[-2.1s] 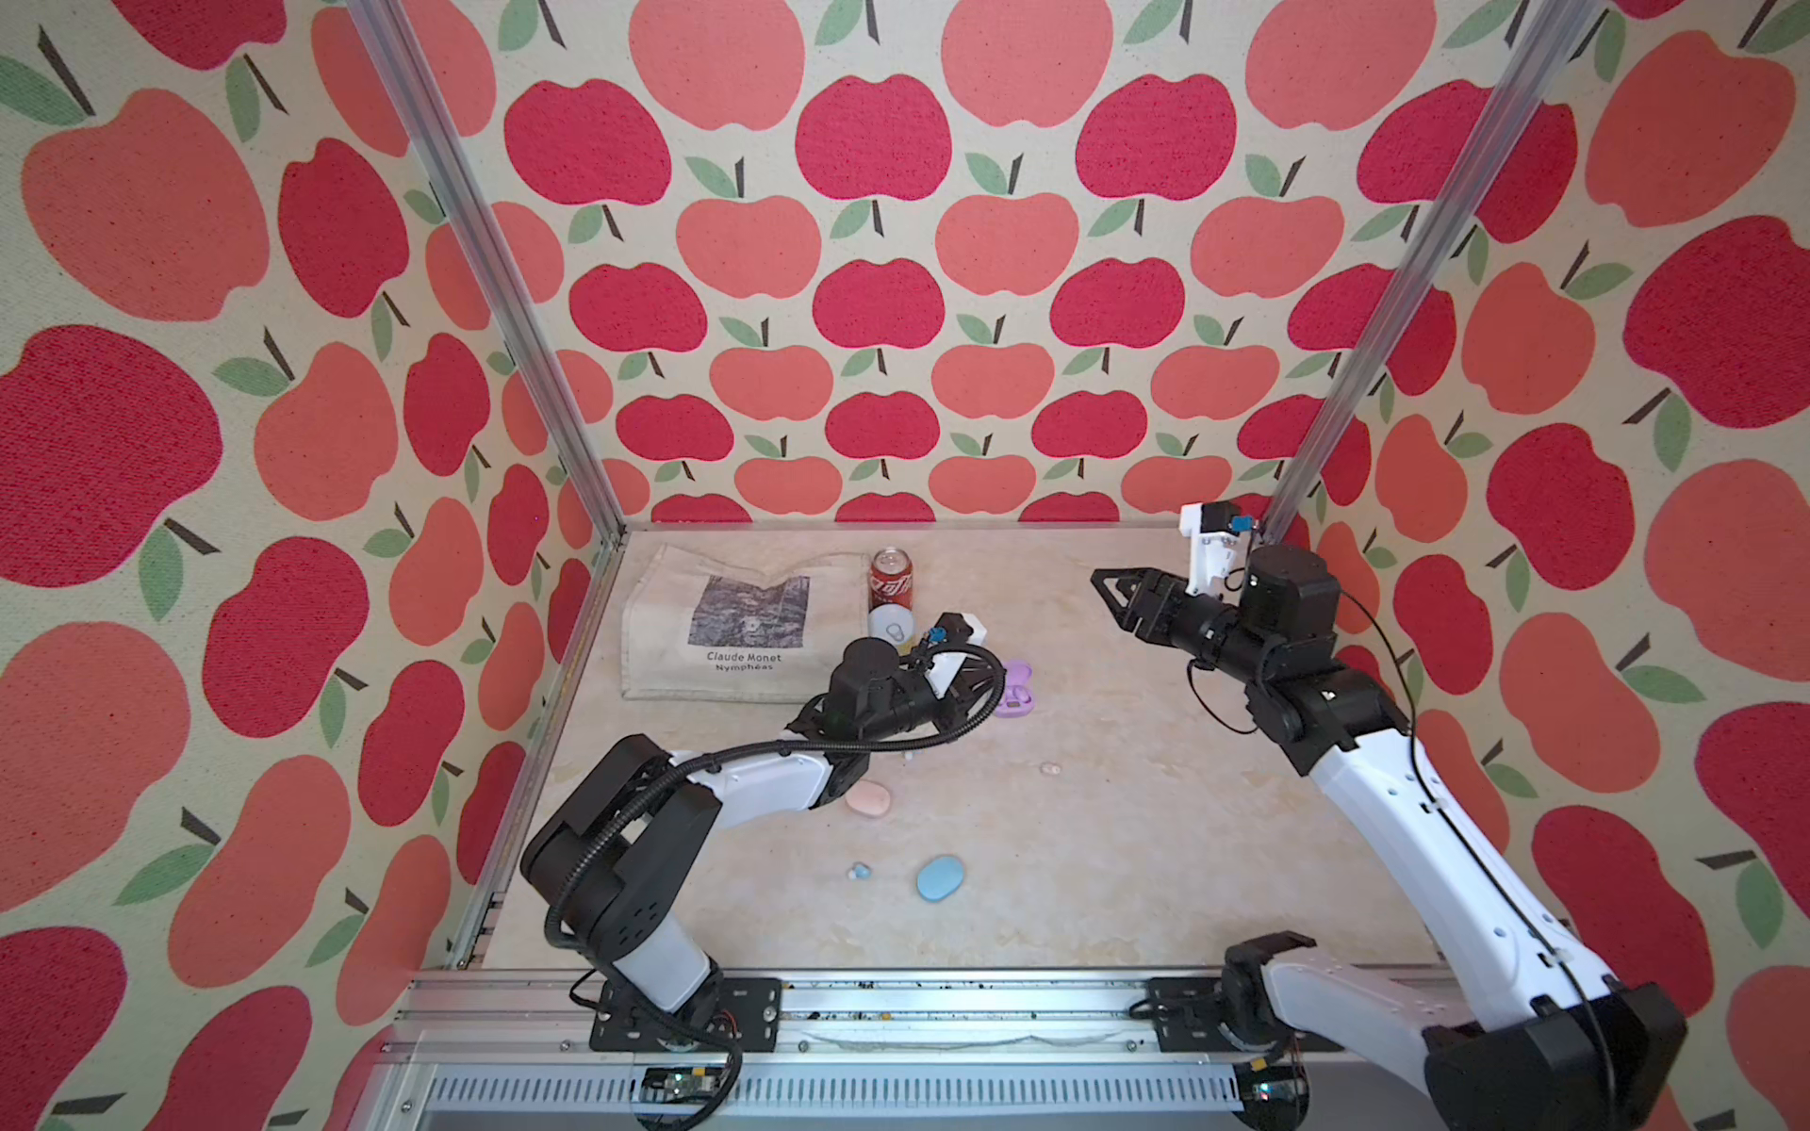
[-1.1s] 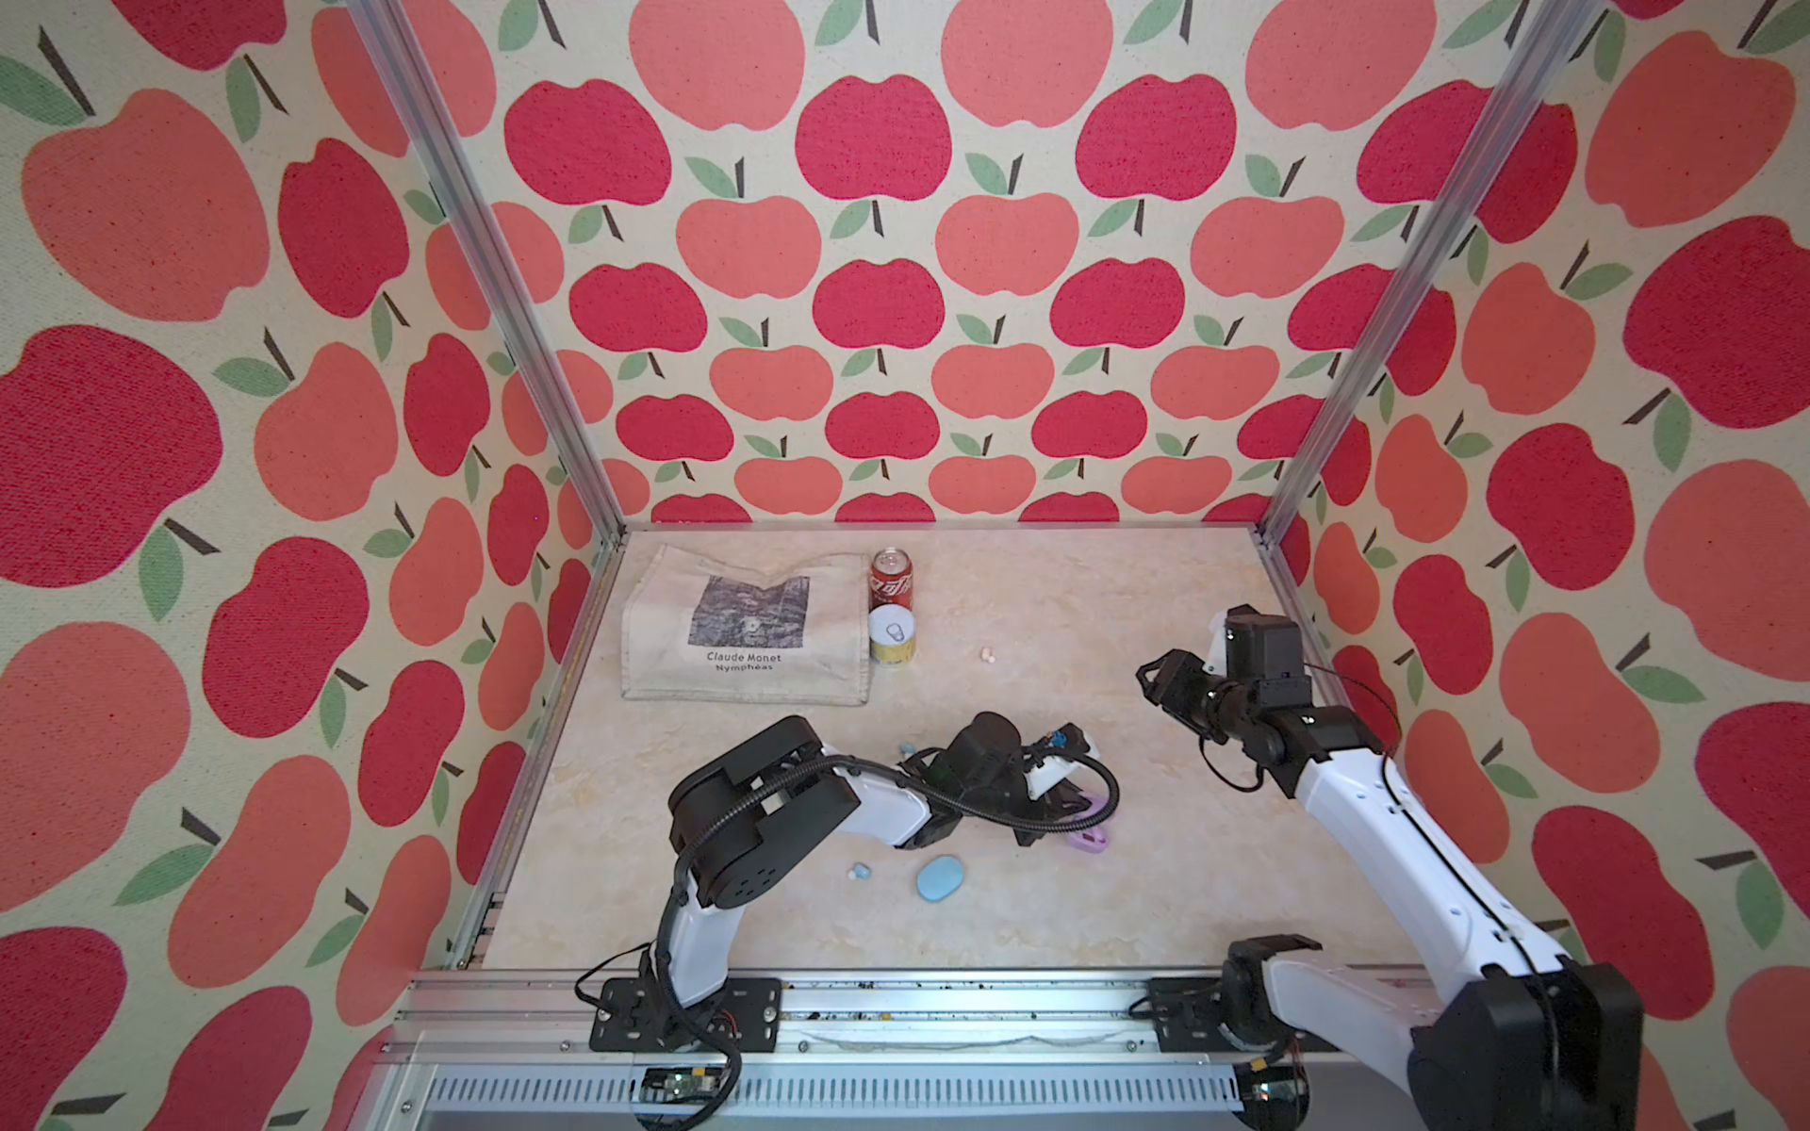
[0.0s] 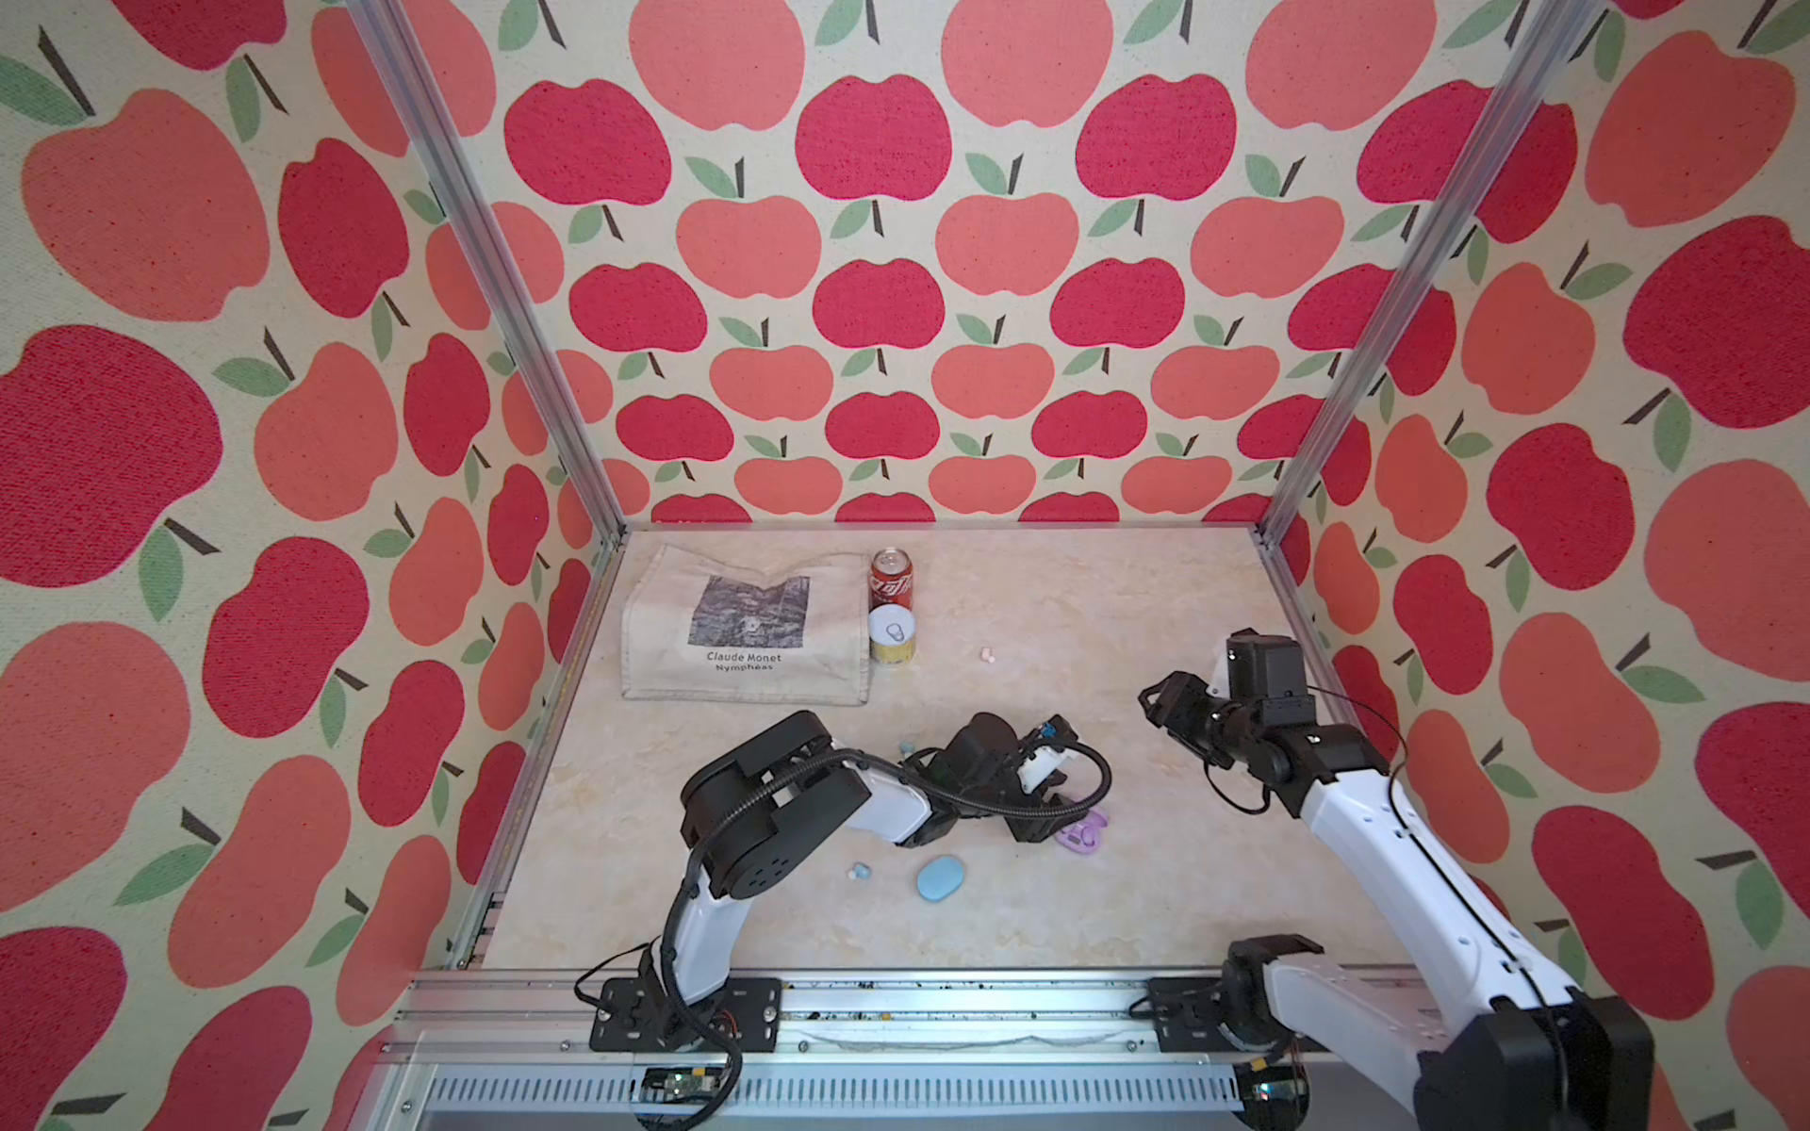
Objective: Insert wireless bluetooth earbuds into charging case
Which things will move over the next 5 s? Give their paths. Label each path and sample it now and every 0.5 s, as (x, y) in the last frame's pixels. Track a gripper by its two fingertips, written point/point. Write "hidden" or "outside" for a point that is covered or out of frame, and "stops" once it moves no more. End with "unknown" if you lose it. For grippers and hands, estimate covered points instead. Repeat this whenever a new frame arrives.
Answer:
robot's left gripper: (1064, 779)/(1086, 812) (1005, 700)/(1056, 748) (939, 731)/(994, 761) stops
robot's right gripper: (1142, 696)/(1172, 718) (1145, 745)/(1186, 769) (1108, 797)/(1150, 816) (1080, 785)/(1122, 799) (1072, 798)/(1115, 808) (1074, 794)/(1119, 802) (1093, 783)/(1138, 791) (1086, 815)/(1129, 819) (1068, 817)/(1112, 816) (1032, 826)/(1072, 805) (1036, 851)/(1074, 826)

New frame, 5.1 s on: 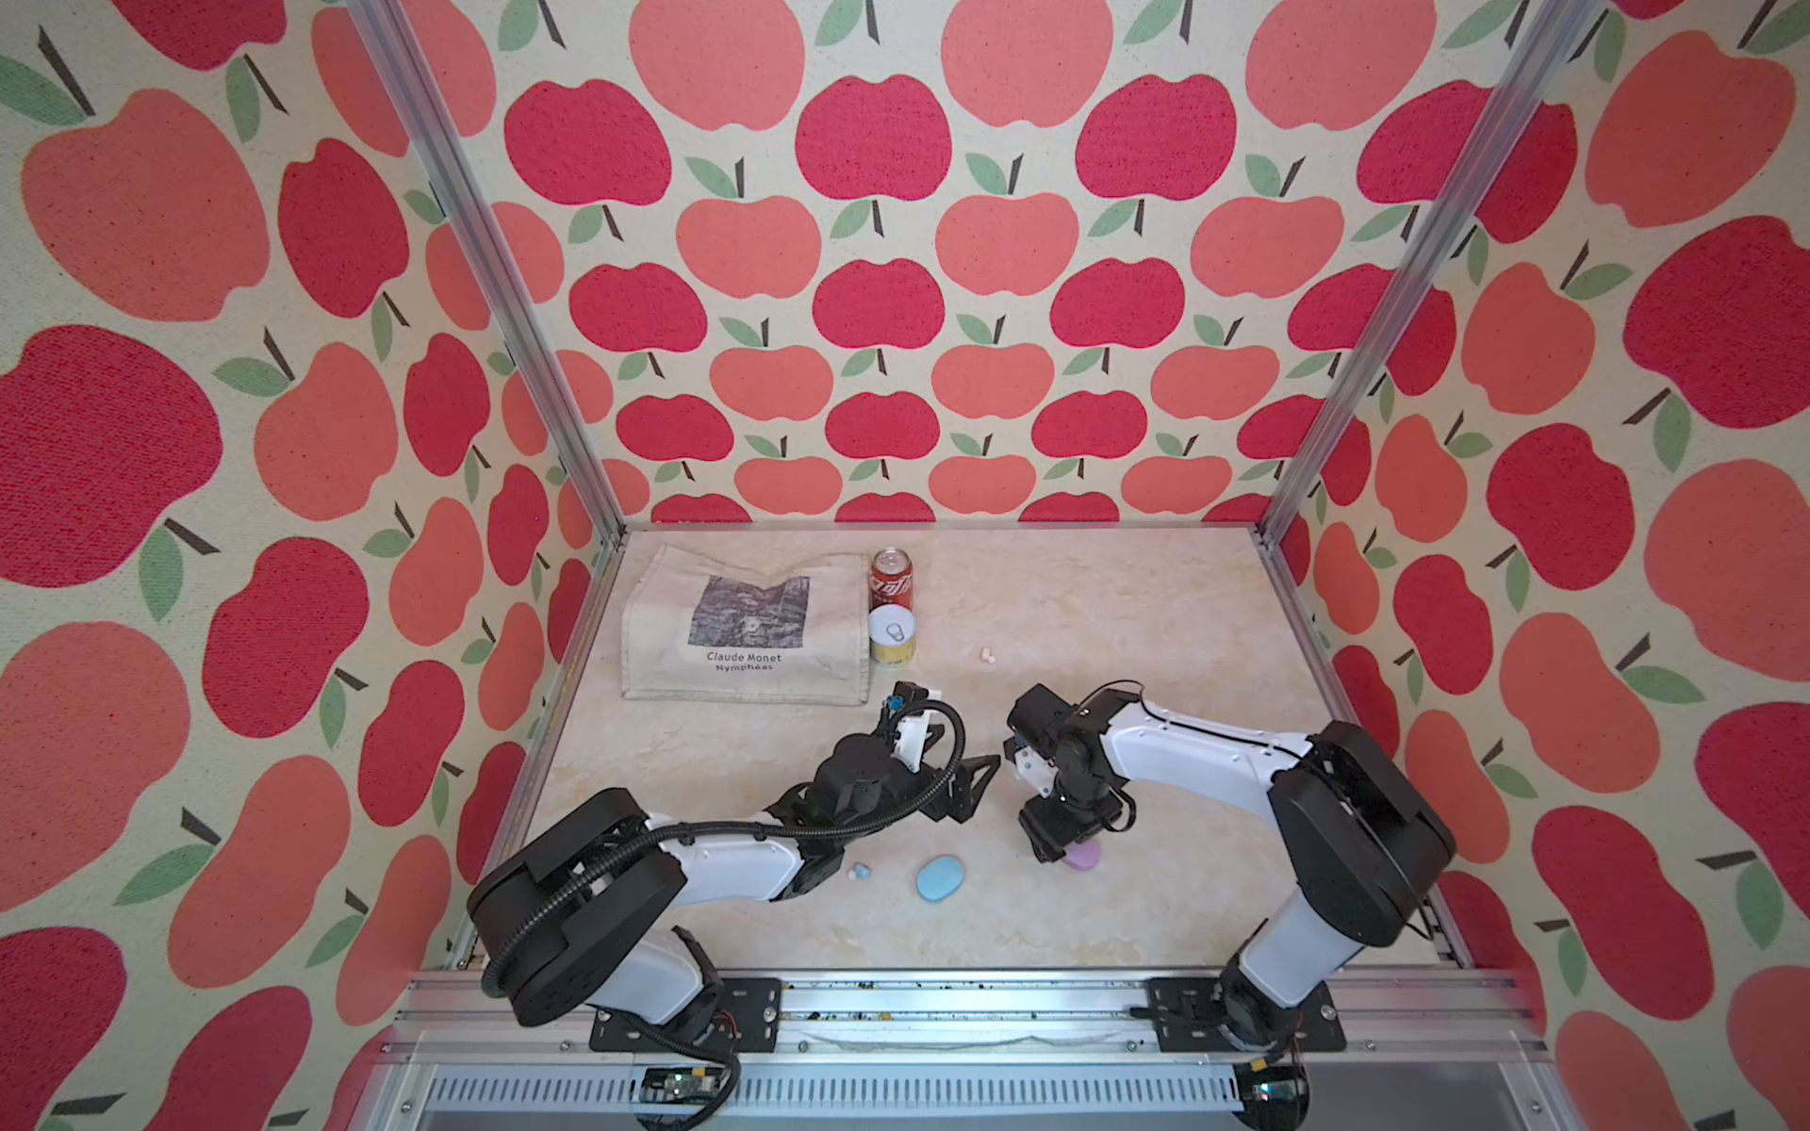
purple earbud charging case: (1080, 848) (1078, 863) (1092, 847) (1140, 777) (1197, 753) (1202, 741) (1202, 738) hidden (1202, 738) stops
pink earbud charging case: hidden hidden hidden hidden hidden (868, 797) (868, 797) (868, 797) (868, 797) (868, 791) (902, 741)
robot's left gripper: (943, 731)/(998, 760) (943, 731)/(998, 760) (943, 726)/(997, 755) (935, 718)/(988, 742) (934, 712)/(986, 737) (874, 661)/(930, 677) (688, 690)/(755, 672) (666, 722)/(735, 702) (664, 722)/(734, 703) (664, 722)/(735, 703) (747, 689)/(805, 697)
robot's right gripper: (1040, 858)/(1076, 835) (1045, 869)/(1079, 847) (1058, 868)/(1084, 855) (1137, 756)/(1167, 758) (1182, 748)/(1211, 746) (1169, 722)/(1217, 718) (942, 745)/(969, 713) (848, 797)/(868, 755) (847, 812)/(865, 772) (853, 809)/(865, 784) (906, 686)/(928, 680)

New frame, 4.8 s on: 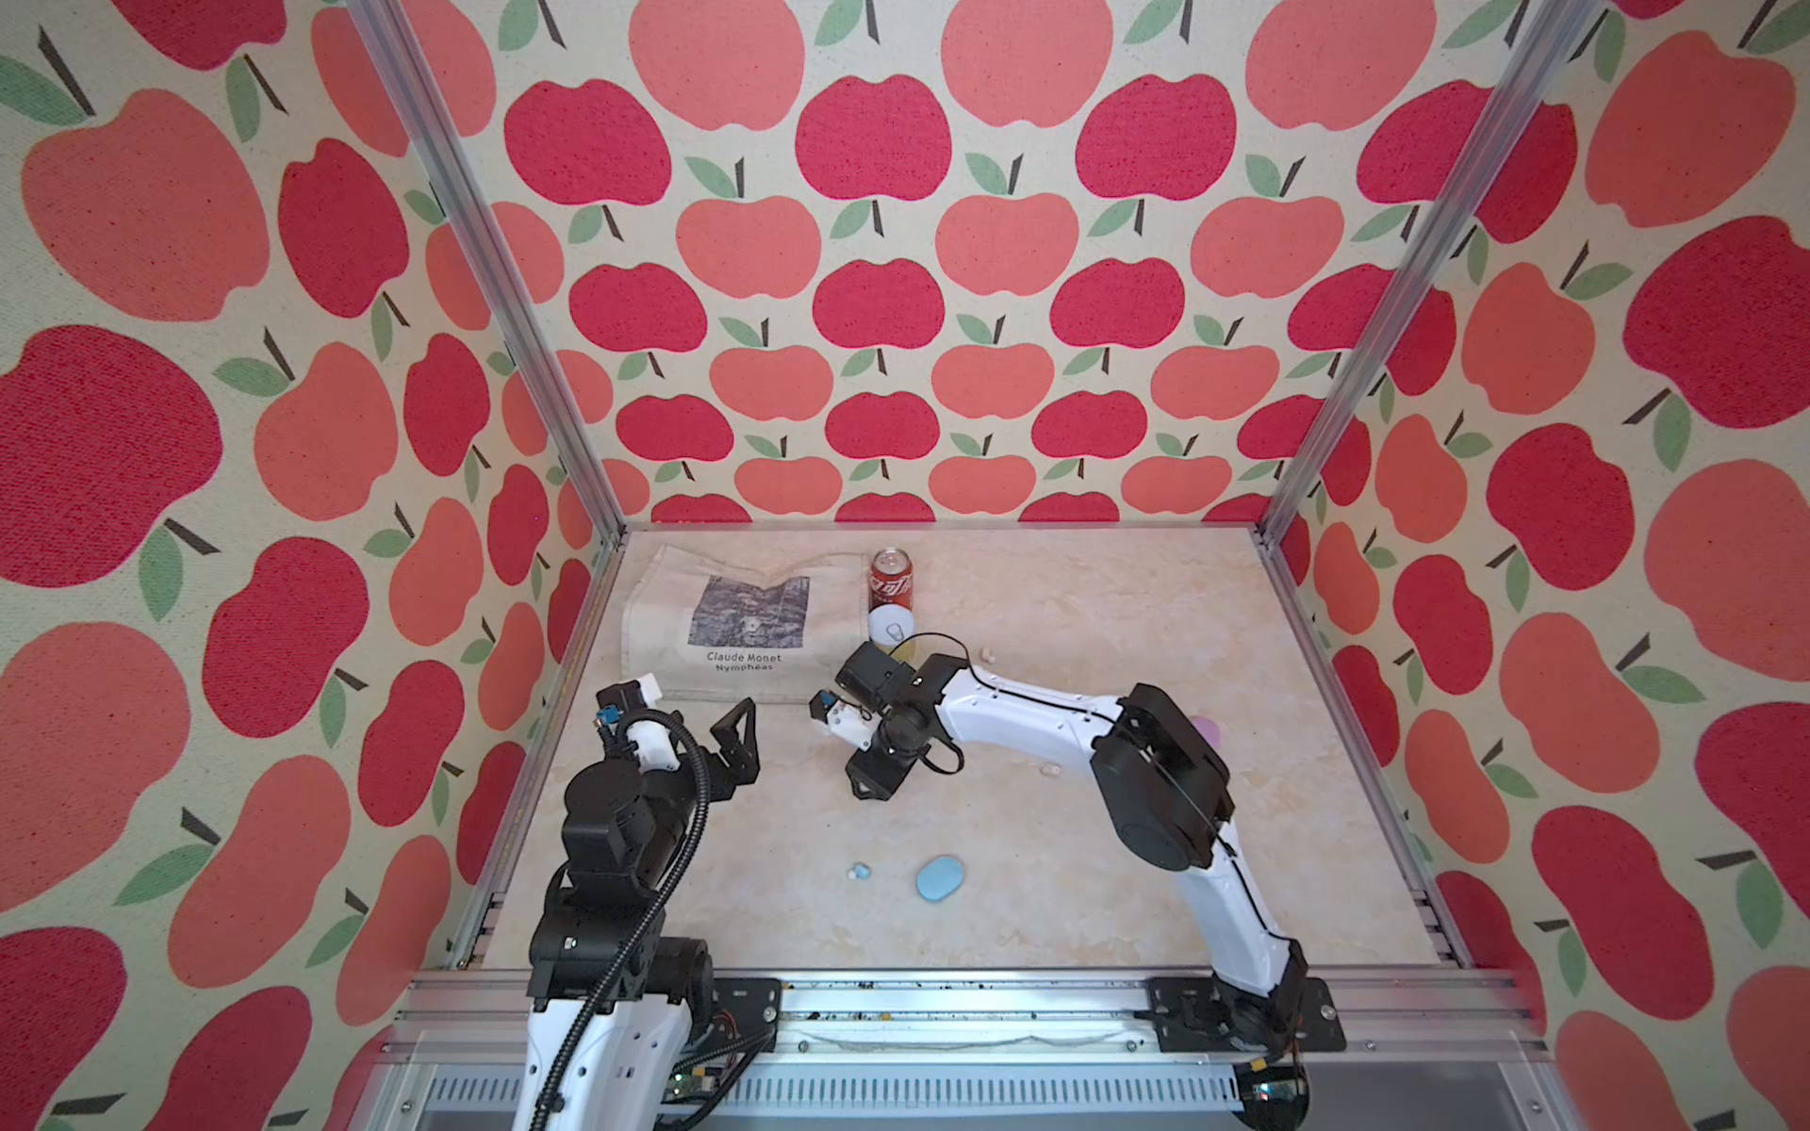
pink earbud charging case: (868, 783) (941, 693) (987, 640) (996, 640) (1004, 636) (950, 611) (928, 662) (926, 695) (927, 715) stops
robot's left gripper: (682, 716)/(751, 704) (848, 684)/(899, 715) (944, 645)/(996, 681) (970, 621)/(1011, 646) (996, 629)/(1014, 640) (947, 613)/(961, 620) (927, 668)/(931, 665) (924, 713)/(926, 706) (928, 725)/(931, 718) (928, 727)/(931, 720) (903, 717)/(916, 731)
robot's right gripper: (858, 792)/(874, 770) (963, 622)/(981, 631) (974, 615)/(986, 630) (982, 623)/(991, 639) (994, 620)/(999, 637) (1045, 623)/(1050, 634) (1049, 754)/(1060, 707) (984, 732)/(988, 678) (936, 741)/(935, 692) (927, 740)/(927, 704) (941, 734)/(941, 700)

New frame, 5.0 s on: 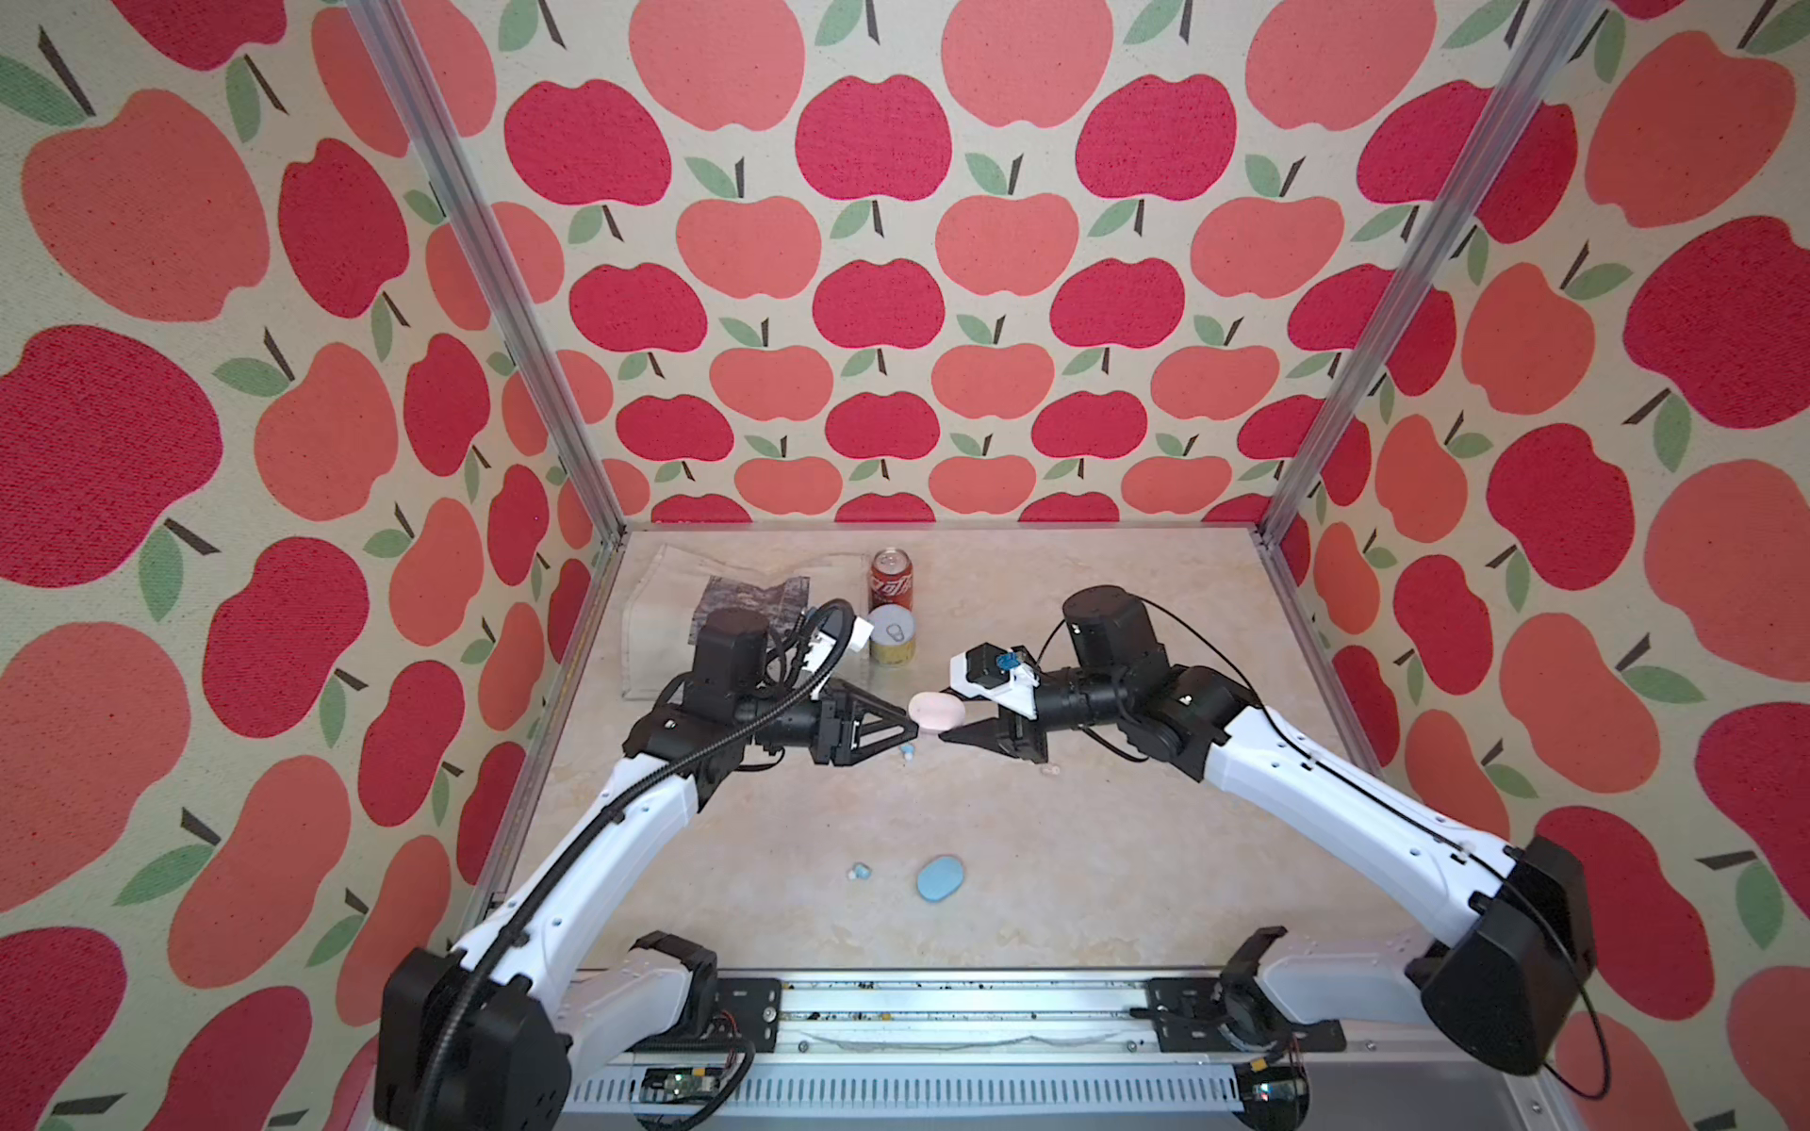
robot's left gripper: (903, 717)/(916, 731) (906, 702)/(923, 750) (933, 707)/(945, 751) (938, 714)/(948, 755) (939, 717)/(948, 752) (941, 717)/(949, 752) (938, 714)/(948, 748) (936, 713)/(947, 746) (940, 716)/(949, 750) (938, 713)/(948, 745) (918, 691)/(939, 738)
robot's right gripper: (941, 734)/(941, 700) (955, 742)/(951, 707) (957, 748)/(953, 714) (955, 752)/(951, 718) (955, 752)/(951, 718) (949, 749)/(945, 702) (947, 738)/(945, 691) (947, 716)/(948, 670) (949, 700)/(953, 666) (953, 691)/(953, 684) (963, 681)/(964, 674)

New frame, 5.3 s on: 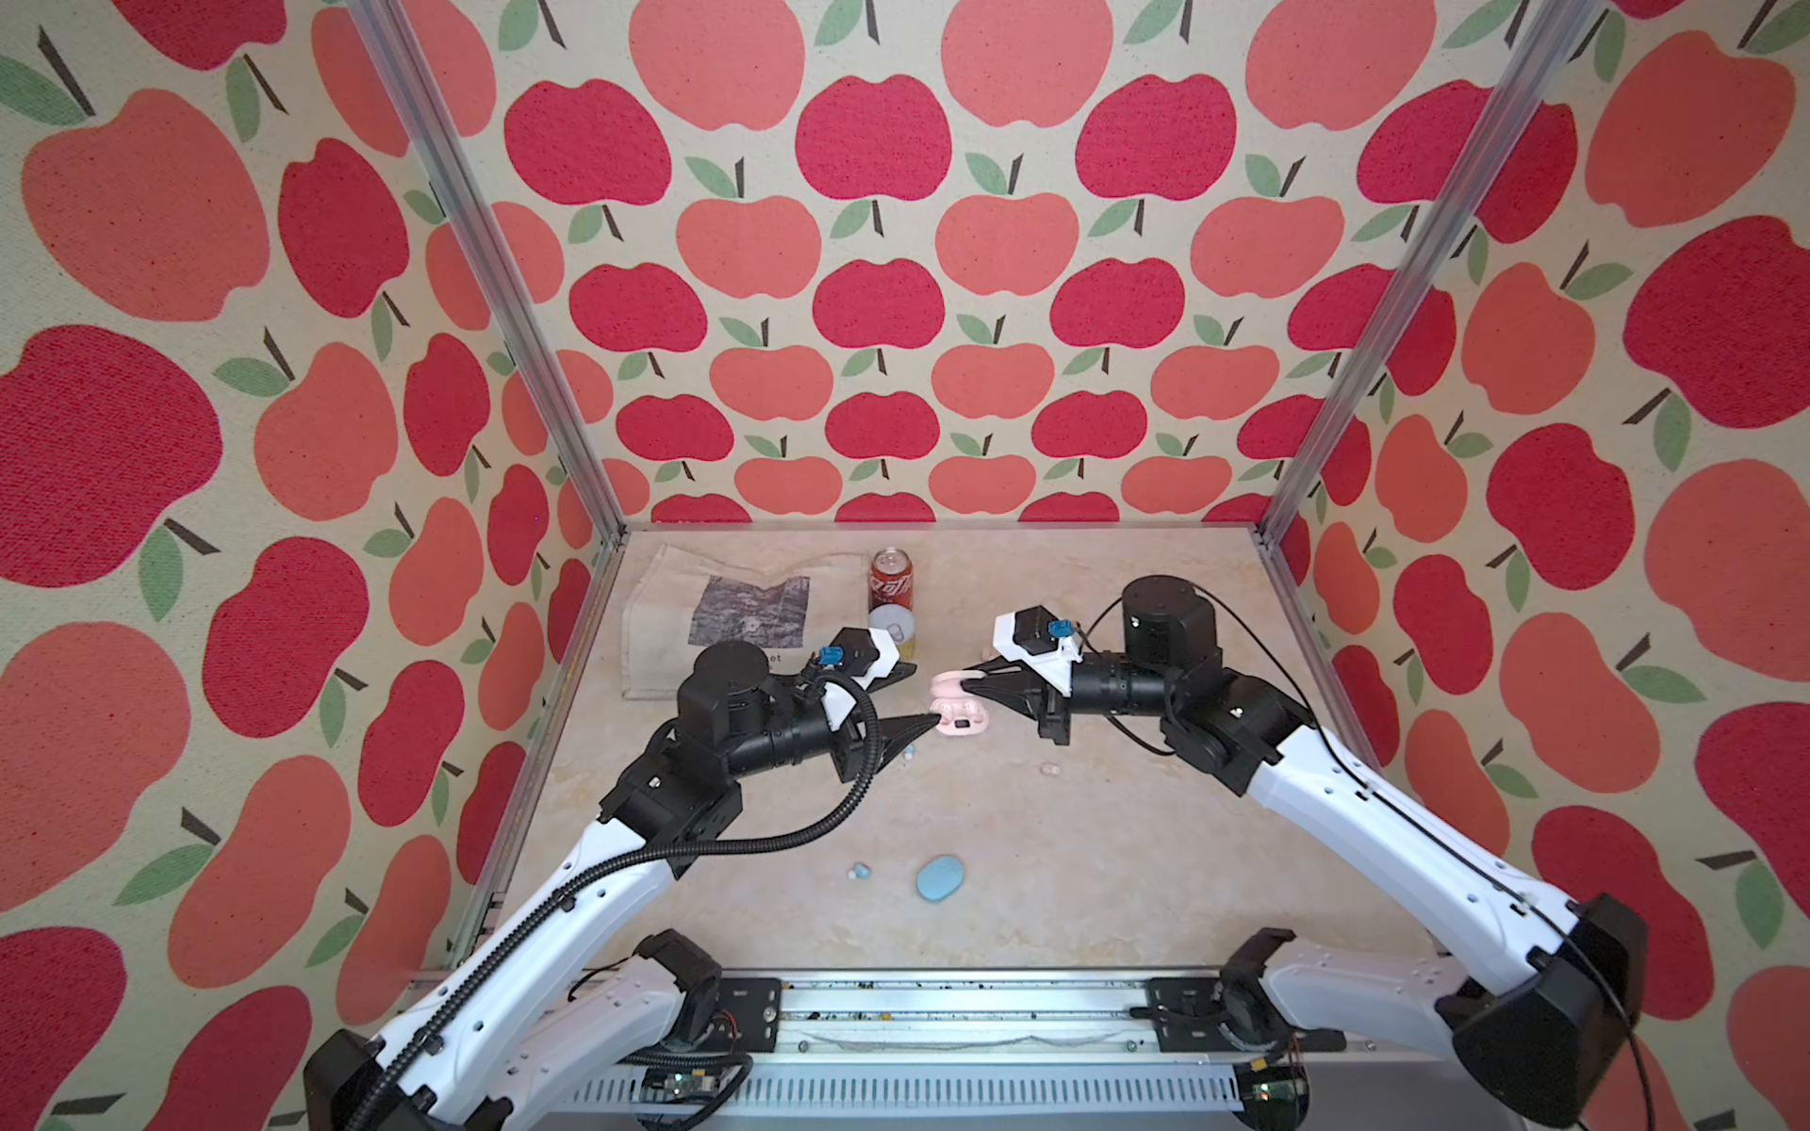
pink earbud charging case: (959, 704) (951, 704) (936, 702) (923, 722) (922, 735) (922, 732) stops
robot's left gripper: (914, 669)/(937, 717) (935, 666)/(948, 693) (932, 669)/(936, 676) (897, 705)/(902, 710) (910, 715)/(915, 721) (905, 708)/(911, 713) stops
robot's right gripper: (963, 684)/(963, 677) (959, 689)/(960, 682) (953, 677)/(956, 662) (1033, 620)/(1050, 611) (1084, 710)/(1110, 705) (1046, 696)/(1074, 687) (985, 644)/(1010, 643) (963, 648)/(986, 644) (968, 652)/(991, 646) (972, 649)/(983, 646) (986, 647)/(993, 645)

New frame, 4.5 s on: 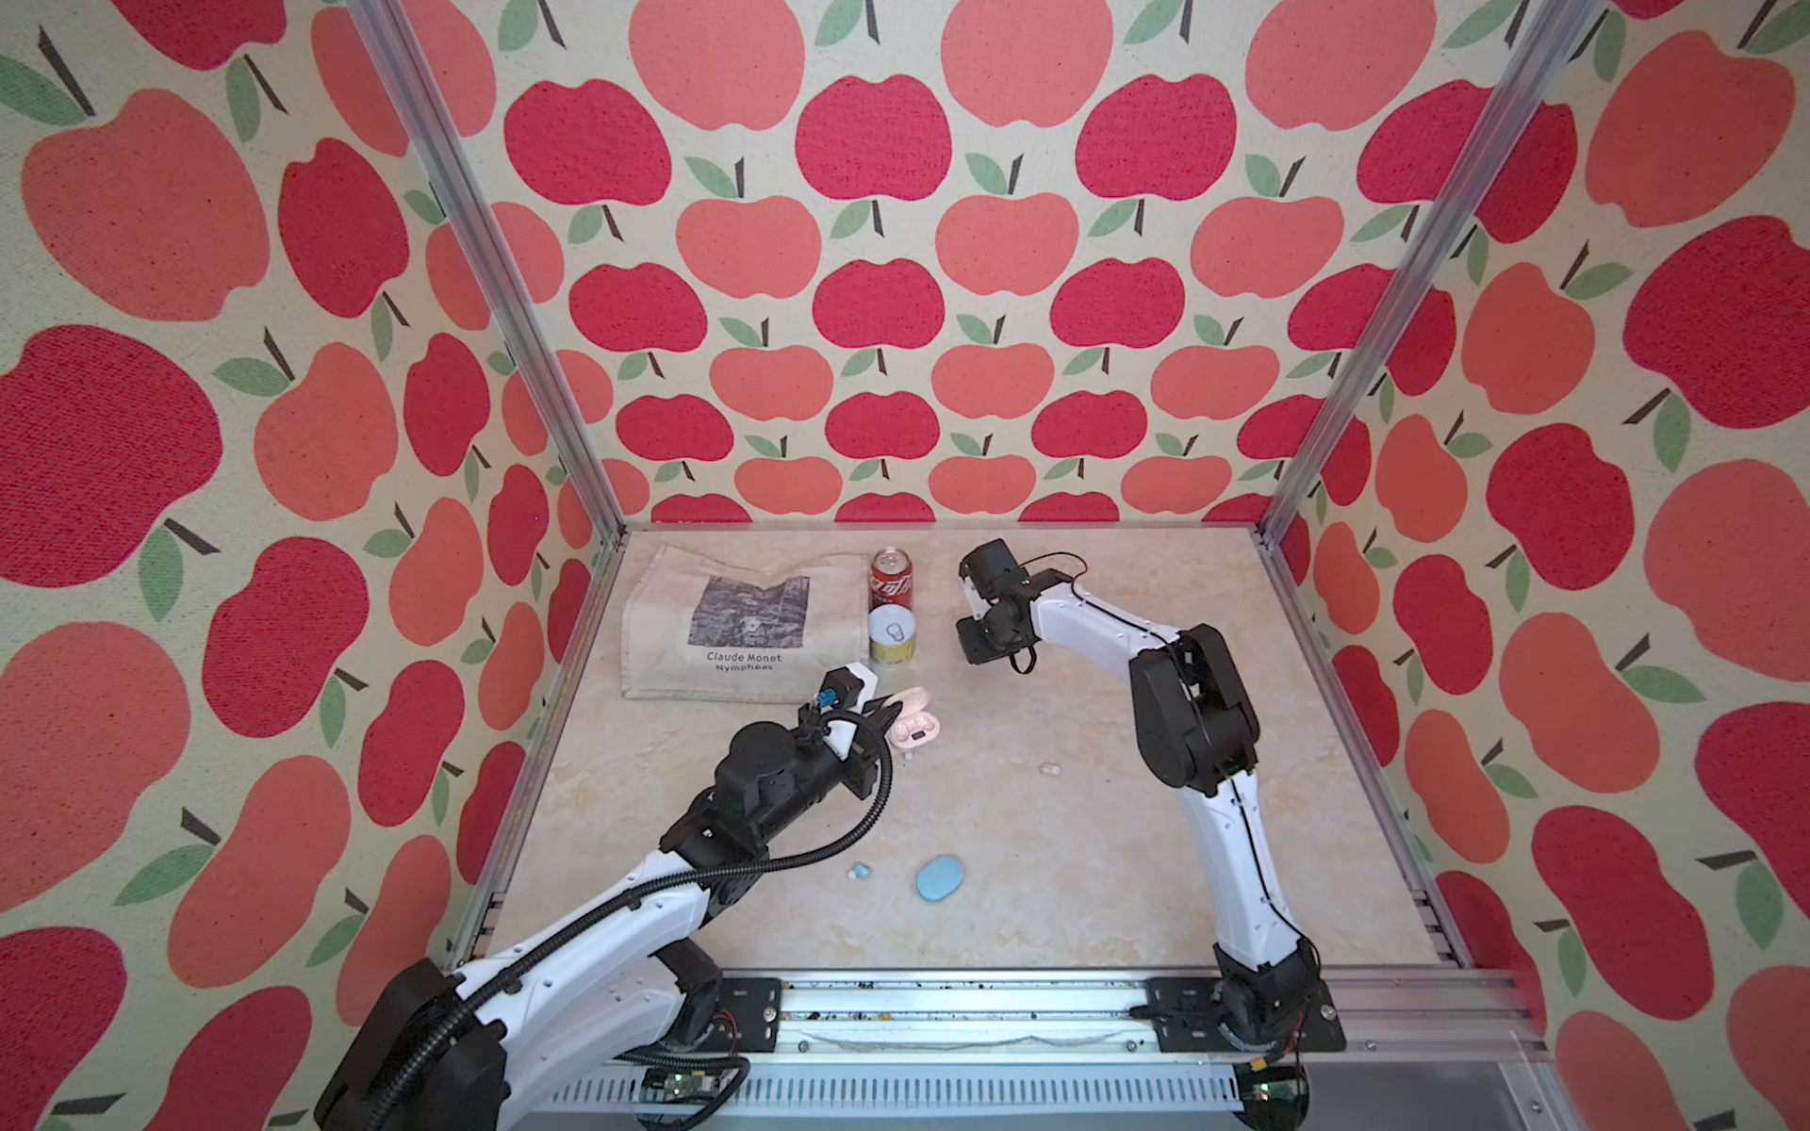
pink earbud charging case: (911, 718) (916, 721) (900, 697) (884, 673) (868, 656) (854, 672) (840, 687) (833, 689) (825, 690) (832, 688) (843, 685)
robot's left gripper: (893, 700)/(899, 704) (900, 703)/(906, 708) (939, 666)/(944, 671) (907, 637)/(913, 641) (837, 643)/(845, 647) (821, 665)/(829, 668) (813, 672)/(821, 675) (806, 675)/(814, 678) (795, 677)/(803, 679) (803, 678)/(811, 681) (832, 674)/(839, 677)
robot's right gripper: (972, 649)/(983, 646) (986, 647)/(993, 646) (1021, 623)/(1027, 623) (997, 725)/(1015, 720) (972, 830)/(983, 802) (953, 836)/(959, 805) (935, 838)/(936, 807) (925, 843)/(925, 817) (923, 837)/(922, 824) (934, 809)/(935, 801) (989, 722)/(997, 719)

